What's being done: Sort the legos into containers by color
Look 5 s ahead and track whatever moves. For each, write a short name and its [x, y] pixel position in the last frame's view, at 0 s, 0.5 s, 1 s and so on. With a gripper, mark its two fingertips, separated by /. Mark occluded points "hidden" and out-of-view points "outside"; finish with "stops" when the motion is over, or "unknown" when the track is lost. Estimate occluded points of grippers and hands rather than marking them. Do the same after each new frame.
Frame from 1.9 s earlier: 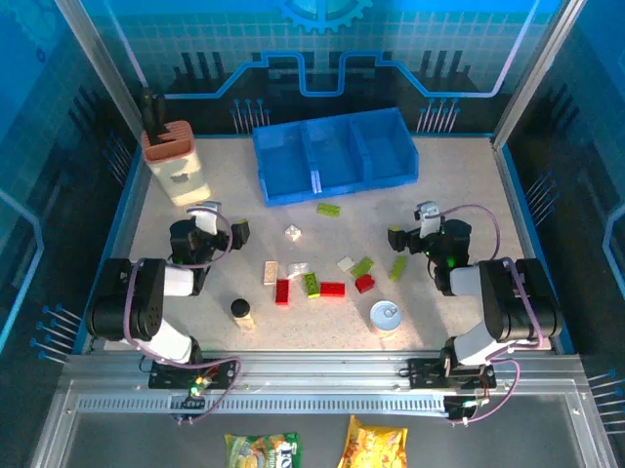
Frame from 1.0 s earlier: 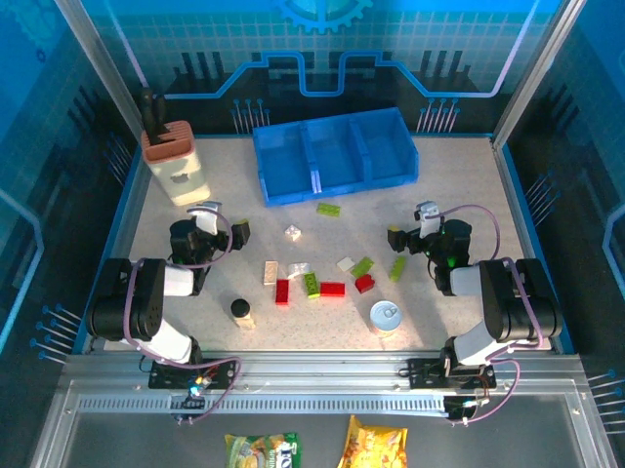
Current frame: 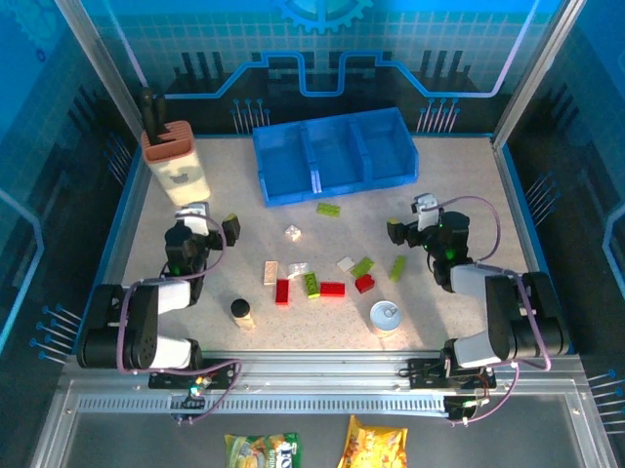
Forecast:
robot's right gripper: [392, 219]/[420, 208] [385, 215]/[411, 205] [371, 226]/[392, 220] [361, 272]/[381, 262] [359, 286]/[377, 277] [358, 290]/[374, 281] [359, 290]/[372, 283] [369, 260]/[382, 256] [390, 200]/[403, 199] [387, 171]/[398, 171] [382, 176]/[393, 176]

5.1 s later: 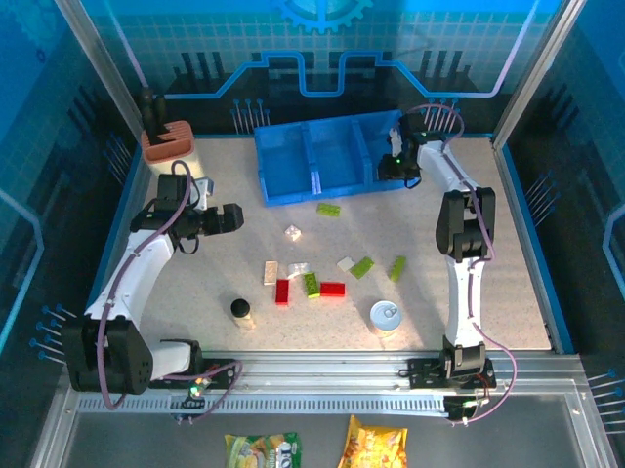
robot's right gripper: [382, 178]/[392, 178] [379, 186]/[391, 185] [380, 177]/[396, 177] [383, 182]/[401, 182] [356, 208]/[377, 210] [328, 221]/[354, 224] [315, 216]/[343, 220] [317, 214]/[340, 217] [321, 214]/[341, 216] [325, 224]/[346, 223] [325, 213]/[347, 211]

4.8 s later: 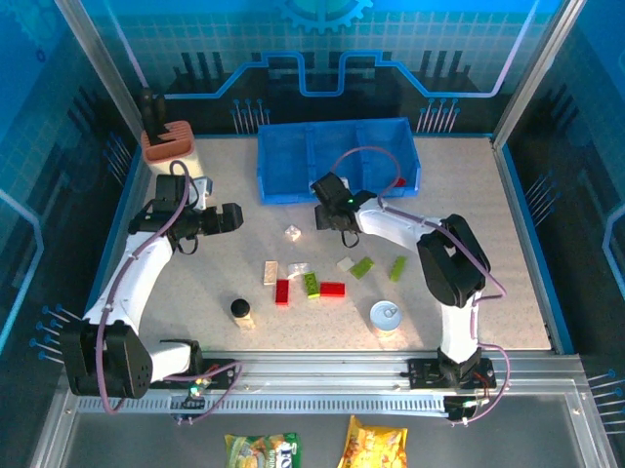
robot's left gripper: [206, 222]/[238, 216] [206, 222]/[238, 216] [205, 222]/[238, 216] [205, 221]/[237, 216] [205, 221]/[237, 216] [206, 221]/[238, 216] [222, 226]/[252, 223] [262, 231]/[287, 234] [279, 225]/[301, 232] [283, 228]/[301, 236] [286, 232]/[298, 238]
robot's right gripper: [325, 219]/[346, 216] [330, 193]/[351, 192] [329, 181]/[349, 180] [324, 176]/[347, 175] [327, 173]/[350, 170] [329, 193]/[352, 188] [337, 227]/[359, 222] [357, 236]/[379, 231] [385, 230]/[409, 227] stops

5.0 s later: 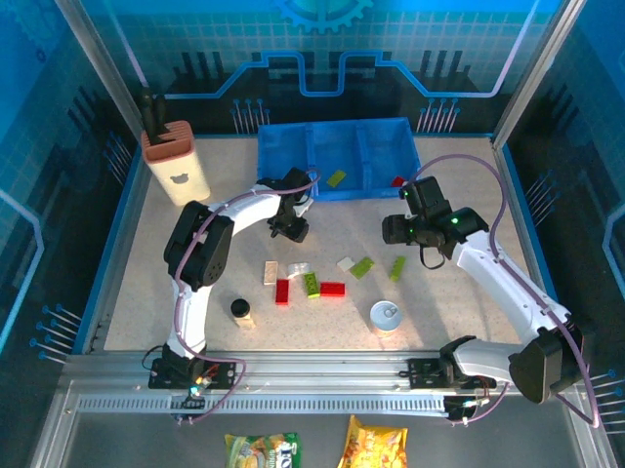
robot's left gripper: [286, 232]/[298, 238] [288, 232]/[297, 236] [288, 221]/[297, 224] [290, 199]/[300, 200] [280, 182]/[290, 181] [281, 171]/[292, 171] [281, 173]/[293, 172] [279, 173]/[292, 173] [276, 163]/[292, 163] [277, 178]/[293, 177] [263, 198]/[281, 199]
robot's right gripper: [390, 230]/[413, 229] [392, 229]/[415, 228] [392, 227]/[415, 226] [393, 227]/[416, 226] [397, 227]/[420, 226] [398, 228]/[421, 227] [398, 229]/[421, 228] [398, 229]/[421, 228] [392, 230]/[414, 230] [382, 232]/[403, 230] [369, 243]/[389, 240]

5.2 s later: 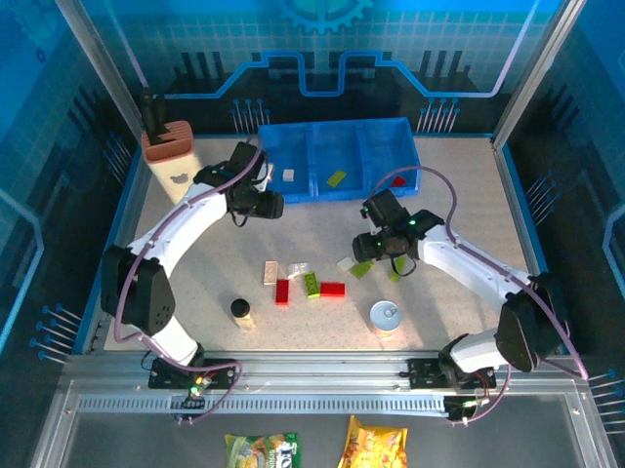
long red lego brick: [332, 290] [332, 290] [332, 290] [332, 290] [332, 292] [331, 293] [332, 284] [344, 247] [375, 199] hidden hidden
robot's left gripper: [259, 208]/[277, 210] [258, 209]/[275, 211] [255, 207]/[272, 208] [255, 207]/[272, 208] [254, 207]/[272, 208] [254, 206]/[271, 208] [253, 206]/[271, 208] [251, 206]/[268, 207] stops
robot's right gripper: [361, 251]/[380, 247] [339, 275]/[354, 260] [344, 295]/[344, 271] [341, 297]/[338, 275] [340, 304]/[338, 288] [340, 303]/[339, 292] [339, 296]/[338, 286] [344, 254]/[349, 246] [380, 210]/[389, 208] [383, 181]/[392, 179] [380, 172]/[389, 171]

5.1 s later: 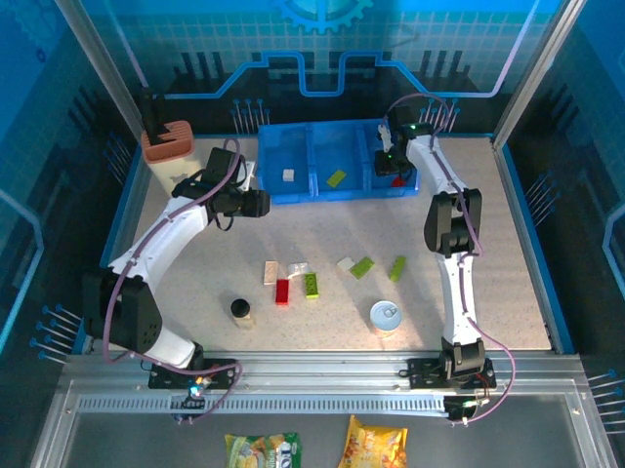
robot's left gripper: [247, 204]/[265, 205] [247, 205]/[265, 206] [247, 205]/[265, 206] [247, 208]/[265, 209] [251, 213]/[270, 212] [247, 223]/[267, 224] stops
robot's right gripper: [380, 173]/[388, 172] [379, 178]/[390, 176] [379, 173]/[392, 171] [386, 167]/[400, 164] [387, 207]/[401, 206] [391, 240]/[407, 241] [388, 259]/[406, 262] [388, 269]/[403, 272] [389, 269]/[400, 271] [390, 269]/[399, 270] [386, 263]/[394, 264]

